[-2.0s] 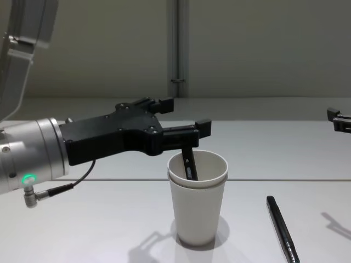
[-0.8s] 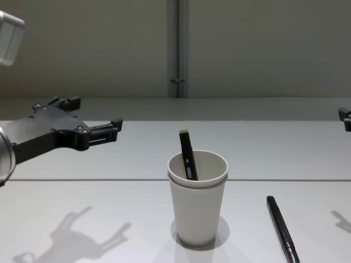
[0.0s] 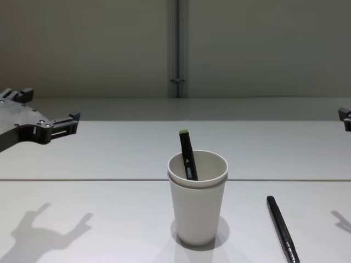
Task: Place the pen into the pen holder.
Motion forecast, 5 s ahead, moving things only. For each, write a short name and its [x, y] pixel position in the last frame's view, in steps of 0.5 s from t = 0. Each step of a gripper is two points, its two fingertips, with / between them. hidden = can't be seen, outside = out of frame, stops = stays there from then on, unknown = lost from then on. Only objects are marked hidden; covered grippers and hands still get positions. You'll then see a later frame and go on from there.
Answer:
right gripper: [343, 113]/[350, 95] [343, 118]/[350, 100] [345, 132]/[350, 113] [336, 143]/[350, 124] [324, 156]/[350, 137] [311, 171]/[348, 152] [301, 184]/[342, 166] [290, 197]/[335, 181] [285, 207]/[332, 191] [282, 213]/[331, 198] [281, 220]/[331, 207]

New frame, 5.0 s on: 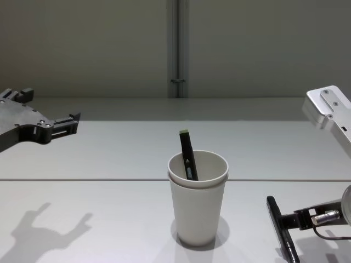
black marker pen with dark green tip: [284, 233] [284, 233] [284, 233] [284, 233] [284, 233] [284, 233] [285, 233] [288, 233] [291, 233] [288, 227] [272, 192]
right gripper: [281, 220]/[331, 207] [277, 224]/[327, 212] [273, 228]/[322, 218] [271, 233]/[320, 223] [269, 235]/[318, 225] [267, 236]/[315, 226] [268, 236]/[311, 227] [275, 235]/[303, 228] [282, 234]/[295, 230] [280, 228]/[292, 223] [268, 194]/[280, 189]

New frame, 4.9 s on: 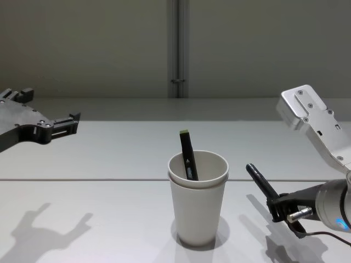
black marker pen with dark green tip: [276, 201] [258, 156] [242, 129] [224, 109] [202, 113] [190, 116] [190, 120] [188, 121] [186, 122] [182, 122] [180, 127]
right gripper: [271, 203]/[283, 198] [255, 159]/[267, 153] [239, 135]/[251, 129] [222, 116]/[234, 111] [200, 121]/[213, 115] [191, 125]/[203, 119] [189, 130]/[202, 123] [188, 131]/[200, 124] [186, 133]/[198, 126] [182, 133]/[195, 126] [178, 133]/[193, 125]

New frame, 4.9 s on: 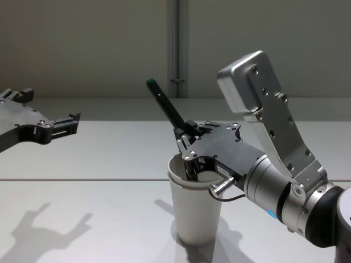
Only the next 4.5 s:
black marker pen with dark green tip: [179, 123] [182, 142] [185, 161] [188, 180] stops
right gripper: [179, 133]/[191, 125] [176, 134]/[200, 121] [174, 136]/[208, 117] [172, 137]/[217, 112] [218, 129]/[265, 109] [263, 127]/[313, 111] [283, 127]/[334, 111] [289, 124]/[340, 107] [304, 118]/[350, 99] [318, 115]/[350, 96]

